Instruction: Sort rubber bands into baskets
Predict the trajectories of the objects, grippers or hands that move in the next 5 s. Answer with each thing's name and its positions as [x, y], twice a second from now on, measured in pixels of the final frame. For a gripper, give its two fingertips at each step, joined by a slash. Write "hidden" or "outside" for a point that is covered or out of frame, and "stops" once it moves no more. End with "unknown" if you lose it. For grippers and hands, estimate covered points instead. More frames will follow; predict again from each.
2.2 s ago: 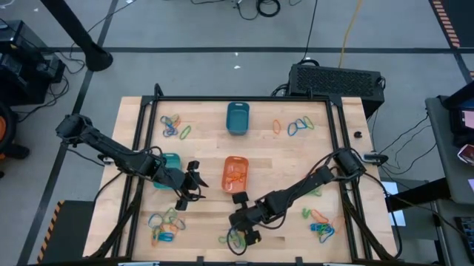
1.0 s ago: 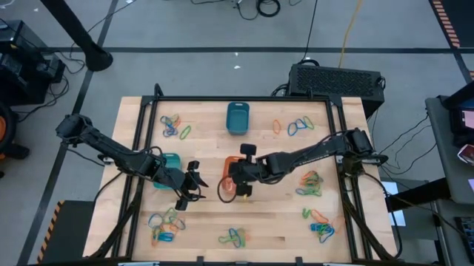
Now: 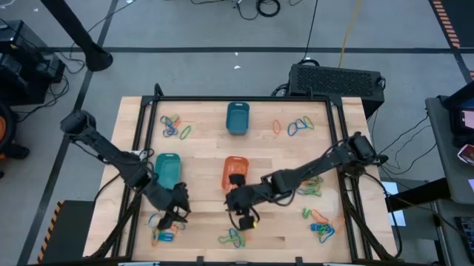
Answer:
orange rubber band: [178, 223] hidden hidden hidden hidden [203, 205] [205, 196] [207, 189] [208, 187] [213, 184] [225, 180]
robot's left gripper: [191, 213]/[187, 222] [184, 214]/[183, 223] [181, 212]/[180, 221] [181, 217]/[181, 217] [195, 214]/[195, 214] [206, 201]/[206, 201] [209, 190]/[209, 190] [209, 184]/[209, 184] [209, 183]/[209, 183] [208, 185]/[209, 188] [202, 185]/[202, 193]
robot's right gripper: [226, 210]/[225, 205] [226, 225]/[224, 219] [223, 224]/[221, 219] [223, 223]/[221, 218] [218, 220]/[216, 214] [211, 208]/[211, 202] [211, 203]/[212, 196] [207, 199]/[210, 187] [205, 190]/[207, 182] [213, 186]/[213, 186] [234, 173]/[234, 173]

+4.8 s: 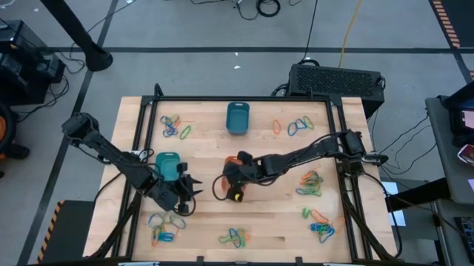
orange rubber band: [225, 180] hidden [234, 177] stops
orange rubber band: [307, 176] [307, 176] [307, 176] hidden hidden hidden hidden hidden [242, 174] [234, 176] [230, 176]
robot's left gripper: [203, 183]/[203, 191] [206, 184]/[206, 192] [218, 180]/[217, 188] [217, 183]/[215, 191] [217, 183]/[216, 190] [217, 182]/[216, 190] [217, 182]/[216, 190] [217, 182]/[216, 190] [217, 182]/[216, 190] [214, 163]/[215, 171] [202, 154]/[204, 162]
robot's right gripper: [228, 178]/[228, 178] [235, 175]/[235, 174] [247, 175]/[248, 170] [292, 177]/[295, 171] [303, 176]/[306, 172] [303, 178]/[306, 174] [305, 179]/[308, 175] [298, 177]/[298, 177] [258, 169]/[258, 169] [234, 174]/[234, 174] [231, 174]/[232, 171]

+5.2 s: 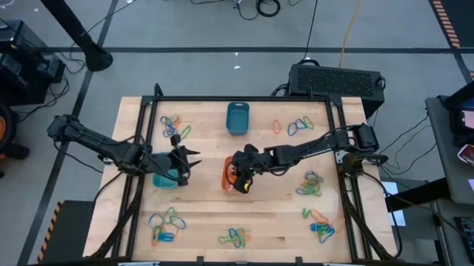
orange rubber band: [319, 216] [319, 216] [319, 216] [319, 216] hidden hidden hidden [319, 216] hidden hidden [233, 178]
robot's left gripper: [201, 153]/[202, 160] [201, 153]/[202, 160] [204, 160]/[205, 168] [206, 168]/[205, 176] [207, 168]/[206, 176] [207, 168]/[206, 176] [208, 169]/[207, 177] [208, 169]/[207, 177] [208, 169]/[207, 176] [196, 158]/[196, 166] [195, 155]/[196, 163]
robot's right gripper: [232, 173]/[233, 169] [231, 175]/[233, 167] [244, 185]/[247, 177] [292, 221]/[295, 211] [312, 226]/[319, 218] [314, 218]/[320, 211] [313, 218]/[319, 212] [317, 218]/[321, 213] [323, 205]/[323, 205] [274, 187]/[274, 187] [237, 174]/[237, 174]

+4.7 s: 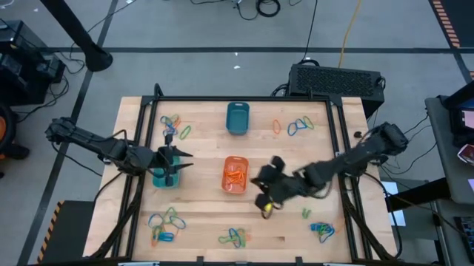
orange rubber band: [276, 126] [276, 126] [276, 126] [276, 126] hidden hidden hidden hidden hidden [242, 161] [240, 165]
robot's left gripper: [194, 156]/[194, 164] [196, 154]/[196, 162] [196, 156]/[196, 164] [200, 165]/[199, 173] stops
robot's right gripper: [251, 180]/[251, 180] [233, 174]/[233, 174] [234, 175]/[236, 170] [250, 150]/[253, 145] [264, 132]/[268, 128] [272, 129]/[276, 127] [273, 134]/[277, 131] [273, 136]/[276, 134] [268, 131]/[268, 131] [243, 164]/[243, 164] [236, 172]/[236, 171]

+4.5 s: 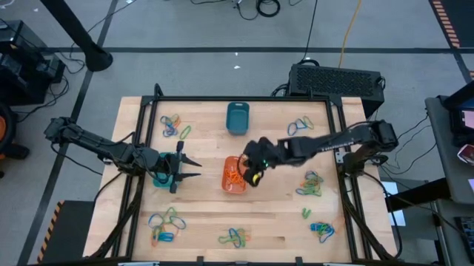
orange rubber band: [242, 161] [240, 165] [237, 168] stops
robot's right gripper: [243, 164]/[243, 164] [236, 172]/[236, 171] [236, 181]/[239, 177] [263, 201]/[265, 195] [275, 211]/[277, 205] [255, 232]/[255, 225] [296, 186]/[299, 180] [303, 184]/[304, 179] [302, 187]/[303, 181] [302, 184]/[302, 182] [296, 182]/[296, 182]

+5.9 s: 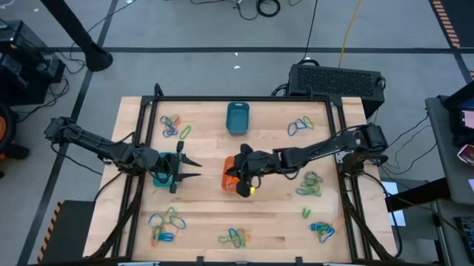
robot's right gripper: [225, 172]/[225, 172] [229, 169]/[229, 169] [232, 171]/[233, 167] [246, 176]/[248, 169] [294, 193]/[297, 186] [319, 222]/[322, 214] [340, 221]/[340, 213] [336, 225]/[335, 217] [336, 223]/[336, 220] [340, 220]/[340, 220] [290, 200]/[290, 200]

